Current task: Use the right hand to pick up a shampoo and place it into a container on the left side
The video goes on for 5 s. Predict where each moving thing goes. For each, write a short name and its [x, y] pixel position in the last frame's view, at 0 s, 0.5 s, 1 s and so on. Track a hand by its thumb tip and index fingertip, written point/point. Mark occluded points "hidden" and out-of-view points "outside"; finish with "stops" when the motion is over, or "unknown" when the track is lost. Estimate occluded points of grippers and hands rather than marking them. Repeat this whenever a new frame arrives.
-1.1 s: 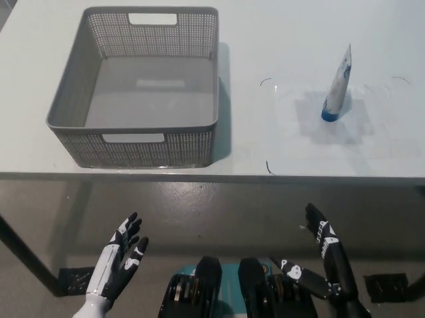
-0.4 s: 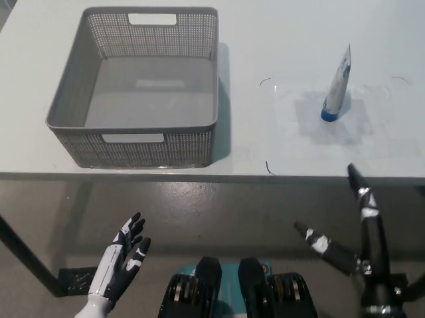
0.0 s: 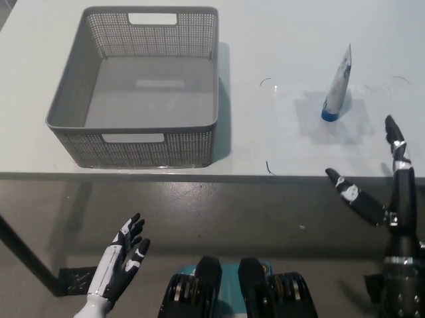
white shampoo tube with blue cap: [337, 88] [337, 88] [337, 88] [337, 88] [337, 88] [338, 88] [341, 90] [345, 93] [333, 56] [273, 4] [172, 8]
left hand: [147, 239]/[139, 213] [147, 240]/[139, 215] [148, 241]/[140, 216] [148, 243]/[141, 217] [150, 243]/[142, 218] [152, 243]/[143, 217] [151, 237]/[144, 210] [152, 229]/[145, 202] [156, 230]/[148, 203] [159, 231]/[152, 204] [167, 234]/[158, 206]
right hand: [327, 170]/[389, 116] [339, 131]/[395, 88] [332, 112]/[377, 78] [322, 101]/[363, 73] [318, 94]/[355, 71] [317, 75]/[350, 59] [319, 72]/[337, 55] [327, 81]/[330, 58] [319, 46]/[325, 32] [257, 0]/[263, 0] [146, 0]/[149, 0]

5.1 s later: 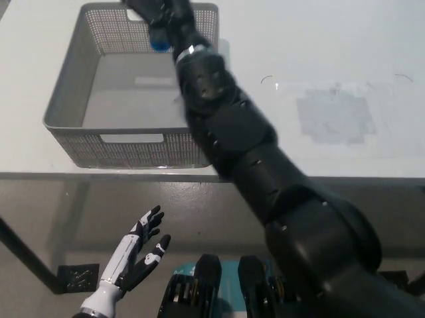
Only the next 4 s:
white shampoo tube with blue cap: [152, 9] [149, 50] [168, 81] [186, 96] [193, 94] stops
left hand: [169, 235]/[159, 206] [173, 231]/[165, 201] [175, 229]/[168, 198] [177, 229]/[169, 197] [177, 228]/[170, 197] [172, 226]/[166, 197] [164, 224]/[159, 196] [158, 223]/[154, 196] [156, 228]/[151, 200]
right hand: [124, 0]/[126, 0] [127, 25]/[120, 12] [136, 26]/[147, 10] [163, 8]/[197, 0] [242, 0]/[284, 0] [320, 84]/[368, 51] [315, 194]/[347, 155] [307, 223]/[331, 192] [302, 234]/[324, 204]

